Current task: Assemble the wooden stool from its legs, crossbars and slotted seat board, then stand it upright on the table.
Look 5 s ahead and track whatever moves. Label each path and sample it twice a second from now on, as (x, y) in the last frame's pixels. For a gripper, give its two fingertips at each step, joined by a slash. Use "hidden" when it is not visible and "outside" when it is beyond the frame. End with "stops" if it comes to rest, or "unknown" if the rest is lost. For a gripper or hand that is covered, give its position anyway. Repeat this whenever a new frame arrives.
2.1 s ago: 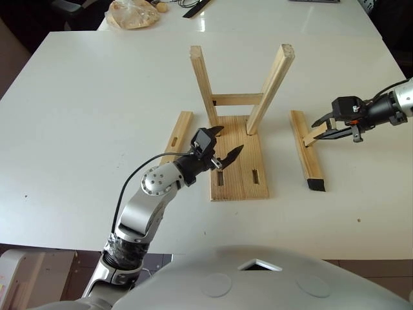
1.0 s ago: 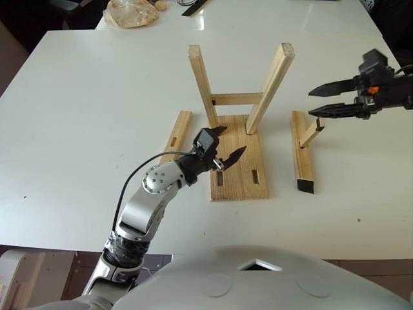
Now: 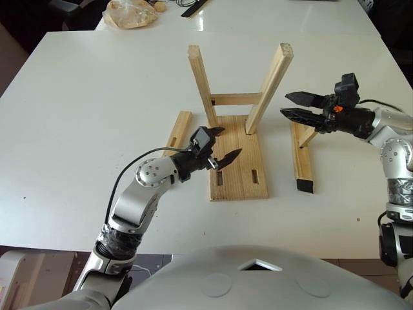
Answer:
wooden leg with crossbar: (305, 146) (305, 146) (305, 146) (305, 146) (305, 146) (310, 139) (343, 70) (323, 17) (263, 51) (247, 78) (233, 102)
left gripper: (225, 129)/(243, 149) (220, 130)/(238, 148) (214, 132)/(233, 148) (210, 133)/(230, 149) (212, 131)/(232, 147) (199, 111)/(223, 125) (168, 75)/(197, 87) (203, 42)/(234, 66) (242, 55)/(272, 89) (252, 69)/(267, 100) (247, 89)/(254, 117)
right gripper: (285, 96)/(279, 110) (298, 121)/(287, 136) (311, 146)/(295, 162) (314, 168)/(293, 178) (314, 164)/(293, 171) (323, 156)/(305, 160) (354, 90)/(332, 91) (341, 28)/(319, 30) (295, 81)/(287, 114) (279, 107)/(276, 140) (277, 121)/(276, 151)

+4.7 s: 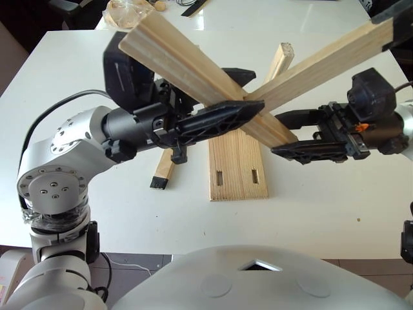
wooden stool seat with two legs and crossbar: (239, 128) (239, 128) (239, 128) (239, 128) (239, 128) (240, 128) (243, 127) (236, 120) (231, 115) stops
wooden leg with crossbar: (241, 88) (228, 111) (214, 134) (204, 153) (207, 157) (210, 160) (216, 167) (213, 155) (207, 152) stops
left gripper: (256, 75)/(265, 104) (240, 99)/(247, 125) (224, 123)/(230, 147) (212, 143)/(216, 165) (214, 146)/(218, 168) (218, 150)/(220, 172) (224, 158)/(225, 180) (220, 147)/(221, 167) (195, 143)/(200, 167) (169, 147)/(179, 169) (153, 154)/(165, 169)
right gripper: (272, 118)/(271, 150) (280, 123)/(279, 151) (288, 128)/(286, 151) (295, 132)/(292, 151) (293, 130)/(289, 149) (290, 129)/(287, 149) (287, 130)/(284, 150) (283, 131)/(279, 151) (284, 133)/(280, 152) (281, 146)/(277, 165) (273, 164)/(269, 183)

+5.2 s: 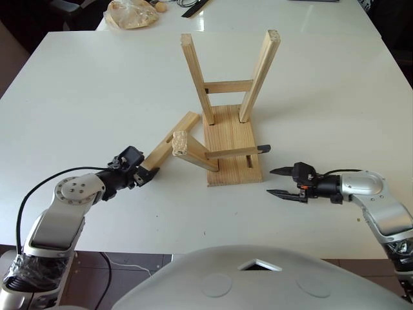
slotted wooden leg: (167, 145) (161, 138) (157, 133) (158, 133) (159, 133) (159, 134) (154, 129) (190, 66) (226, 2) (260, 20) (274, 37)
left gripper: (146, 156)/(159, 169) (143, 147)/(153, 156) (144, 136)/(150, 141) (147, 129)/(152, 133) (146, 134)/(154, 141) (145, 138)/(156, 149) (140, 134)/(150, 143) (163, 74)/(181, 99) (185, 13)/(212, 56) (200, 45)/(221, 85) (208, 67)/(226, 106)
right gripper: (270, 172)/(266, 191) (276, 156)/(271, 175) (284, 142)/(278, 161) (291, 135)/(284, 153) (288, 135)/(282, 154) (286, 136)/(279, 154) (287, 133)/(280, 151) (293, 67)/(292, 86) (299, 0)/(304, 21) (311, 0)/(311, 6) (312, 0)/(309, 6)

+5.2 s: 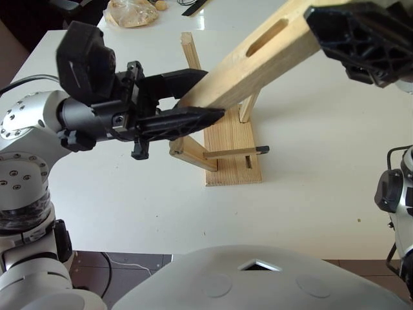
wooden leg with crossbar: (202, 152) (202, 152) (202, 152) (202, 152) (202, 152) (199, 152) (190, 151) stops
slotted wooden leg: (274, 44) (279, 36) (293, 48) (304, 106) (301, 121) (299, 132) (295, 145) (298, 143) (299, 138) (292, 142) (284, 145)
left gripper: (209, 72)/(226, 112) (201, 45)/(219, 81) (177, 37)/(195, 68) (166, 119)/(178, 147) (176, 164)/(183, 190) (177, 167)/(184, 192) (173, 162)/(181, 187) (170, 159)/(179, 184) (167, 156)/(176, 180) (166, 155)/(176, 179) (170, 152)/(179, 177)
right gripper: (310, 0)/(306, 10) (310, 5)/(306, 13) (303, 34)/(301, 42) (285, 96)/(284, 117) (283, 111)/(281, 132) (283, 122)/(280, 142) (280, 135)/(277, 155) (282, 133)/(279, 153) (281, 128)/(279, 150) (274, 132)/(273, 154) (267, 137)/(267, 158)

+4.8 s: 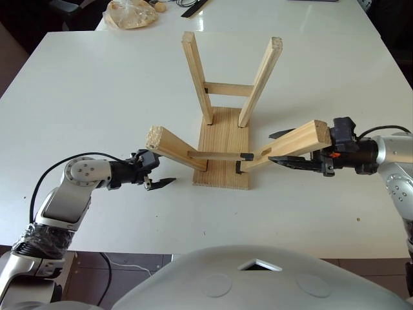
wooden stool seat with two legs and crossbar: (226, 118) (226, 118) (225, 118) (224, 118) (221, 115) (217, 113) stops
wooden leg with crossbar: (187, 150) (190, 151) (193, 152) (197, 153) (195, 150) (194, 147) stops
slotted wooden leg: (286, 145) (282, 145) (279, 144) (275, 143) (271, 138) (267, 132) (264, 128) (265, 132) (264, 134) (265, 134) (266, 137)
left gripper: (166, 154)/(177, 178) (175, 149)/(183, 174) (183, 143)/(190, 170) (191, 138)/(197, 166) (188, 141)/(196, 167) (184, 144)/(195, 168) (177, 145)/(191, 166) (154, 138)/(175, 155) (138, 126)/(165, 136) (141, 113)/(172, 118) (153, 122)/(179, 129)
right gripper: (268, 136)/(268, 158) (264, 137)/(265, 158) (259, 138)/(262, 159) (255, 138)/(259, 160) (251, 133)/(256, 153) (247, 128)/(252, 147) (250, 125)/(254, 143) (279, 132)/(274, 150) (304, 123)/(287, 136) (288, 110)/(266, 125) (278, 122)/(256, 132)

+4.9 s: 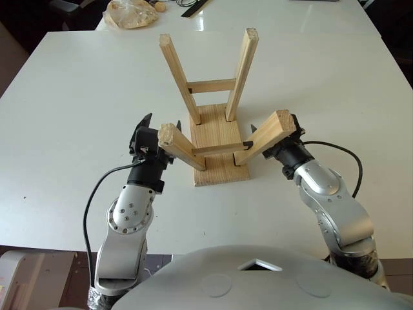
wooden stool seat with two legs and crossbar: (216, 115) (216, 115) (221, 115) (221, 115) (220, 115) (219, 115) (224, 113) (230, 110) (231, 111) (230, 122) (212, 129)
wooden leg with crossbar: (192, 147) (192, 147) (225, 148) (225, 148) (223, 148) (221, 148) (218, 144) (212, 138) (220, 142) (263, 147) (266, 150)
slotted wooden leg: (267, 137) (266, 137) (288, 121) (288, 121) (286, 122) (282, 122) (283, 125) (281, 128) (288, 125) (287, 103) (284, 101)
left gripper: (152, 113)/(179, 120) (157, 156)/(176, 166) (201, 158)/(215, 174) (186, 146)/(201, 160) (175, 137)/(192, 150) (181, 136)/(196, 150) (181, 135)/(197, 149) (184, 124)/(201, 139) (201, 105)/(218, 125) (235, 128)/(246, 149) (198, 156)/(208, 175)
right gripper: (275, 115)/(251, 124) (290, 150)/(274, 165) (266, 154)/(257, 174) (319, 69)/(306, 77) (339, 9)/(323, 14) (272, 37)/(255, 57) outside (298, 57)/(292, 77) (295, 149)/(299, 170) (274, 151)/(273, 169) (283, 150)/(277, 165)

